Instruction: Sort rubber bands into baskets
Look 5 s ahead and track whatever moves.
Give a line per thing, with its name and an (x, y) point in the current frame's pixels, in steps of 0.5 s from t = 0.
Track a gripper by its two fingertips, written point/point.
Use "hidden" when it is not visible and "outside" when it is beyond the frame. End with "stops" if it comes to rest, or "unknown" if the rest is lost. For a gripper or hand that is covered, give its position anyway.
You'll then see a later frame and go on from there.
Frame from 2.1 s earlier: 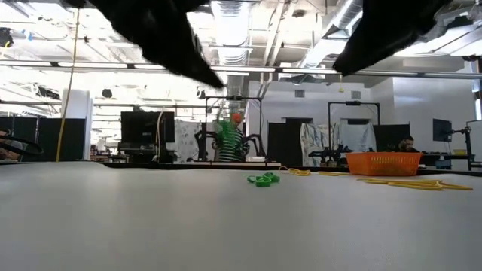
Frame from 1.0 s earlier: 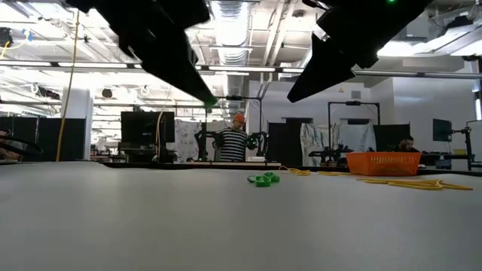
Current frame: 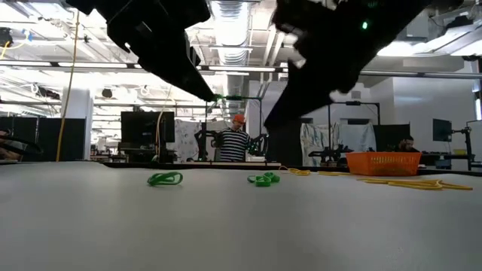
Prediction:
green rubber band: (226, 99) (230, 125) (242, 125) (250, 109) (254, 113) (255, 115) (264, 126) (299, 114) (338, 120) (364, 138) (374, 146)
robot's left gripper: (212, 99)/(212, 99) (210, 132)/(210, 132) (223, 119)/(223, 119) (231, 101)/(231, 101) (232, 99)/(232, 99) (235, 100)/(234, 99) (228, 102)/(224, 94) (225, 129)/(225, 123) (231, 113)/(233, 104) stops
robot's right gripper: (266, 122)/(274, 118) (240, 116)/(249, 112) (238, 114)/(245, 110) (238, 114)/(245, 111) (248, 121)/(250, 120) (251, 123)/(251, 123) (264, 133)/(264, 132) (298, 118)/(298, 118) (342, 121)/(343, 121) (374, 148)/(375, 148) (376, 151)/(379, 151)

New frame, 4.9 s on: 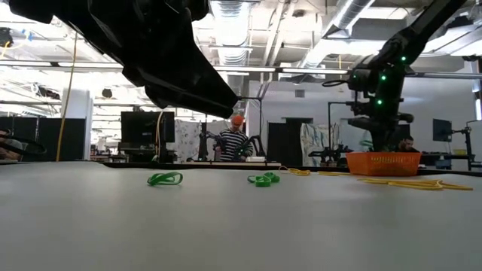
green rubber band: (165, 179) (165, 179) (165, 179) (165, 179) (165, 179) (191, 163) (235, 123) (268, 87) (287, 38) (295, 13) (293, 12)
robot's left gripper: (231, 113)/(234, 104) (231, 113)/(234, 104) (220, 125)/(223, 123) (182, 165)/(187, 170) (167, 181)/(168, 186) (193, 169)/(193, 169) (242, 124)/(242, 124) (277, 88)/(277, 88) (301, 27)/(301, 27) outside outside
robot's right gripper: (376, 152)/(378, 151) (372, 152)/(380, 150) (364, 153)/(374, 150) (346, 136)/(355, 135) (334, 114)/(342, 116) (331, 96)/(336, 102) (364, 65)/(360, 80) (419, 44)/(412, 67) (440, 80)/(430, 100) (318, 59)/(323, 78) (280, 32)/(287, 54)

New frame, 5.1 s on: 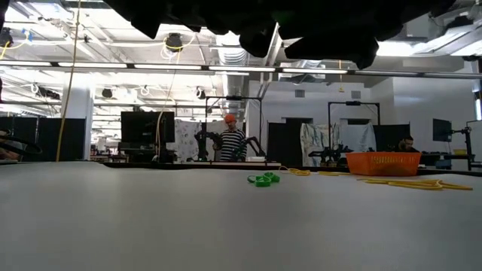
green rubber band: (292, 13) (291, 15) (291, 25) (291, 27) (295, 31) (299, 40) (302, 54) (305, 67) (321, 87) (347, 112) (364, 129)
robot's left gripper: outside (303, 8)/(303, 8) (301, 20)/(301, 20) (301, 22)/(301, 22) (302, 27)/(302, 27) (301, 30)/(301, 30) (302, 34)/(302, 33) (298, 62)/(295, 49) (262, 115)/(261, 104) (247, 95)/(248, 80) (238, 84)/(240, 67)
robot's right gripper: (279, 35)/(286, 55) (281, 40)/(282, 48) (285, 35)/(288, 59) (280, 36)/(283, 56) (279, 53)/(280, 55) (279, 55)/(282, 63) (282, 63)/(282, 63) (294, 85)/(294, 85) (314, 105)/(314, 105) (340, 120)/(340, 120) (378, 141)/(378, 141)

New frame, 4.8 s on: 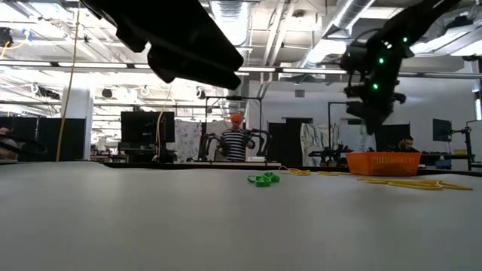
green rubber band: (261, 181) (261, 181) (261, 181) (261, 181) (261, 181) (261, 181) (257, 181) (254, 180) (262, 172) (285, 151) (309, 131)
robot's left gripper: (238, 84)/(240, 68) (237, 84)/(240, 67) (236, 85)/(239, 69) (227, 102)/(229, 90) (217, 119)/(221, 114) (224, 131)/(231, 132) (226, 134)/(233, 137) stops
robot's right gripper: (366, 133)/(367, 132) (382, 154)/(383, 153) (382, 160)/(388, 155) (364, 141)/(374, 137) (342, 137)/(349, 137) (307, 149)/(306, 151) (269, 184)/(275, 182) (255, 186)/(264, 186) (272, 182)/(272, 182) (283, 111)/(283, 111) (309, 107)/(309, 107)

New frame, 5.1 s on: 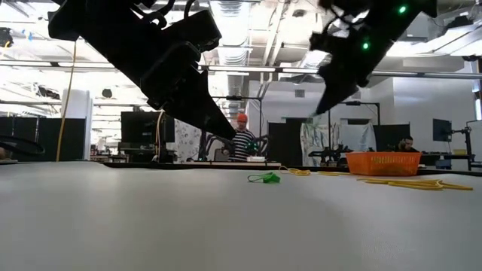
green rubber band: (313, 126) (353, 133) (393, 139) hidden hidden hidden hidden hidden hidden hidden hidden
green rubber band: (265, 178) (265, 178) (265, 178) (265, 178) (265, 178) (265, 178) (265, 178) (265, 178) (270, 178) (263, 156) (274, 105)
robot's left gripper: (228, 134)/(233, 137) (228, 135)/(234, 137) (230, 136)/(237, 138) (228, 138)/(236, 140) (226, 141)/(233, 143) (226, 142)/(232, 144) (225, 144)/(231, 145) stops
robot's right gripper: (316, 111)/(316, 111) (365, 121)/(365, 121) (394, 129)/(394, 129) (402, 147)/(403, 147) (394, 146)/(398, 140) (384, 140)/(392, 133) (344, 138)/(348, 136) (297, 133)/(296, 137) (269, 173)/(274, 175) (266, 178)/(267, 178) (269, 114)/(269, 115)

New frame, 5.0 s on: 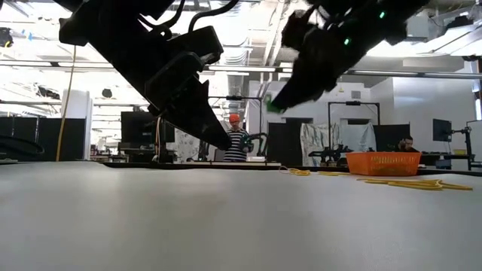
green rubber band: (274, 105) (331, 109) (361, 126) hidden hidden hidden hidden hidden hidden hidden hidden
yellow rubber band: (399, 181) (399, 181) (399, 181) (399, 181) (399, 181) (399, 181) (398, 181) (397, 181) (378, 174) (340, 148) (324, 127)
robot's left gripper: (223, 145)/(229, 147) (223, 145)/(229, 147) (225, 143)/(231, 145) (225, 144)/(231, 145) (222, 147)/(228, 148) (222, 147)/(228, 148) (222, 145)/(228, 146) (234, 135)/(239, 137) (239, 133)/(244, 134) (259, 111)/(264, 109) (272, 94)/(276, 92)
robot's right gripper: (269, 114)/(269, 115) (329, 111)/(330, 111) (362, 128)/(363, 127) (378, 152)/(379, 151) (375, 159)/(382, 153) (372, 143)/(382, 137) (367, 150)/(373, 148) (375, 177)/(378, 178) (366, 191)/(366, 190) (330, 123)/(330, 123) (318, 86)/(318, 86)

